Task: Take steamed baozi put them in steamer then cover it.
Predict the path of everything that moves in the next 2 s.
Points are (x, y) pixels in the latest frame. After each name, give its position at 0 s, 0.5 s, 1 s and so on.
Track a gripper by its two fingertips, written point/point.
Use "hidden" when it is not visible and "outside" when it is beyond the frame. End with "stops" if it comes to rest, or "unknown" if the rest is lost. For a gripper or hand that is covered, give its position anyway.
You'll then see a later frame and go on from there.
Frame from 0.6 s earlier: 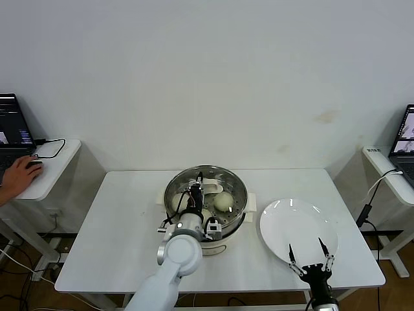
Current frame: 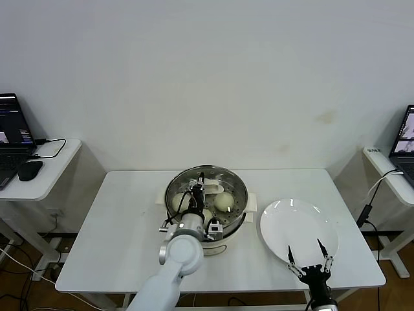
robot's left gripper: (206, 173)/(206, 175) (201, 169)/(203, 180) (178, 183)/(192, 203) (120, 223)/(151, 230) (98, 258)/(130, 256)
robot's right gripper: (321, 241)/(293, 246) (320, 241)/(292, 247) (318, 244)/(290, 250) (312, 252)/(285, 260) (308, 258)/(281, 266)

